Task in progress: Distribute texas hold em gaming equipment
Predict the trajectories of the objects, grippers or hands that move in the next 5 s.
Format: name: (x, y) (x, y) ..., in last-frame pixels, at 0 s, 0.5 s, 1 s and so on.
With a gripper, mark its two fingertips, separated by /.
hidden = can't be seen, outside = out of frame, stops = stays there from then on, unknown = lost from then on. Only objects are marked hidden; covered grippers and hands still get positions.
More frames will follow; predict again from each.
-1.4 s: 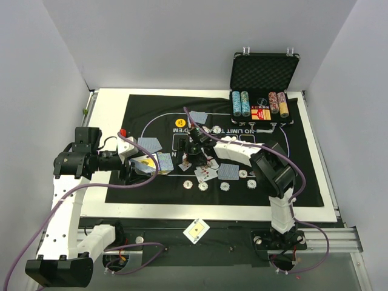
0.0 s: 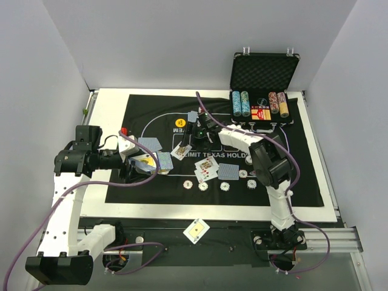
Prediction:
court playing card: (207, 165) (203, 169) (200, 173) (197, 177) (195, 181) (193, 185) stops
red-suit playing card: (206, 172) (206, 174) (205, 175) (205, 178) (204, 181) (203, 184) stops
red-suit playing card: (206, 173) (202, 175) (199, 177) (195, 180) (194, 183) (192, 187) stops
white poker chip: (188, 184) (187, 185) (185, 186) (184, 187) (181, 189) (177, 192) stops
white poker chip: (203, 186) (203, 187) (203, 187) (203, 188) (204, 191) (204, 195) stops
right gripper: (184, 144)/(195, 147) (186, 153)/(197, 155) (189, 161)/(199, 162) (191, 168)/(199, 167) (185, 162)/(192, 162) (180, 156)/(186, 158) (174, 149)/(177, 156) (162, 161)/(167, 163) (160, 162)/(165, 164) (162, 160)/(166, 163) (165, 159)/(168, 162)

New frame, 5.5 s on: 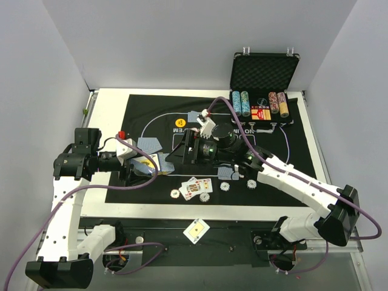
blue-backed playing card: hidden (162, 164) (162, 164) (167, 163) (174, 164) (190, 202) stops
blue-backed playing card: hidden hidden hidden hidden hidden (168, 167) (182, 230) stops
right gripper: (165, 159)/(169, 161) (159, 162)/(165, 165) (169, 163)/(173, 165) (174, 157)/(178, 161) (169, 158)/(172, 161) (159, 164)/(164, 166) (164, 168)/(168, 168) (165, 168)/(169, 169) (176, 161)/(178, 163) (172, 165)/(174, 166) (169, 168)/(172, 169)

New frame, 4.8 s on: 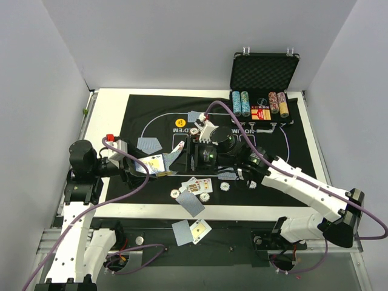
red-suit court card: (176, 160) (181, 161) (179, 182) (178, 195) stops
red number card with blue back: hidden hidden hidden (167, 168) (167, 168) (167, 167) (167, 167) (167, 167) (167, 166) (167, 164) (175, 163)
right gripper: (169, 167)/(172, 169) (171, 168)/(174, 169) (171, 166)/(175, 168) (171, 165)/(174, 167) (171, 165)/(175, 167) (179, 160)/(181, 166) (176, 162)/(179, 167) (179, 163)/(182, 169) (187, 157)/(187, 165) (174, 163)/(176, 166) (174, 164)/(176, 166)

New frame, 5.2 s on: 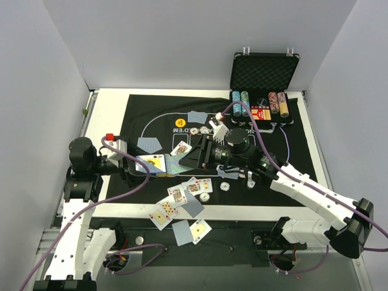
playing card box with deck: (154, 165) (154, 162) (153, 157) stops
red number card with blue back: (180, 163) (192, 154) (208, 139) hidden (186, 152) (190, 151) (190, 151) (190, 151) (190, 151) hidden hidden
left gripper: (150, 155)/(152, 176) (150, 152)/(151, 174) (149, 148)/(150, 170) (149, 146)/(150, 168) stops
right gripper: (178, 162)/(181, 164) (189, 155)/(192, 156) (204, 140)/(207, 142) (196, 142)/(200, 142) (182, 152)/(186, 150) (184, 153)/(192, 149) (192, 128)/(199, 134) (175, 141)/(186, 149) (166, 145)/(178, 156) (165, 144)/(177, 157) (163, 143)/(175, 155)

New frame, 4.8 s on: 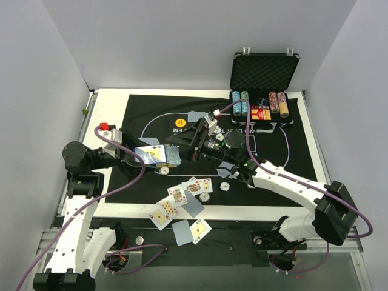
playing card box with deck: (153, 155) (153, 155) (153, 155) (153, 158) (153, 161) (153, 166) stops
blue-backed playing card: (168, 155) (168, 155) (168, 154) (167, 157) (167, 160) (167, 165) stops
left gripper: (150, 145)/(152, 167) (150, 144)/(152, 167) (150, 145)/(151, 167) (149, 148)/(151, 170) (149, 151)/(151, 172) (149, 157)/(150, 177) (149, 161)/(150, 180) (150, 161)/(150, 181) (150, 159)/(152, 178) stops
right gripper: (166, 140)/(179, 155) (160, 147)/(170, 155) (159, 151)/(166, 154) (159, 154)/(165, 157) (159, 156)/(165, 159) (160, 162)/(165, 164) (163, 162)/(169, 164) (169, 159)/(173, 162) (169, 165)/(172, 166) (173, 166)/(176, 167) (172, 167)/(176, 168)

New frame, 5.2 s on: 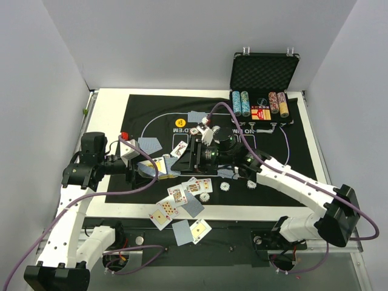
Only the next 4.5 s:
blue-backed playing card: (169, 166) (169, 167) (173, 166) (176, 164) (178, 162) (180, 160) (176, 162) (179, 162) stops
right gripper: (170, 168)/(174, 169) (173, 168)/(176, 169) (181, 166)/(183, 167) (181, 163)/(183, 165) (181, 161)/(183, 163) (181, 159)/(184, 161) (176, 162)/(178, 163) (180, 164)/(183, 165) (182, 163)/(184, 165) (184, 163)/(186, 164)

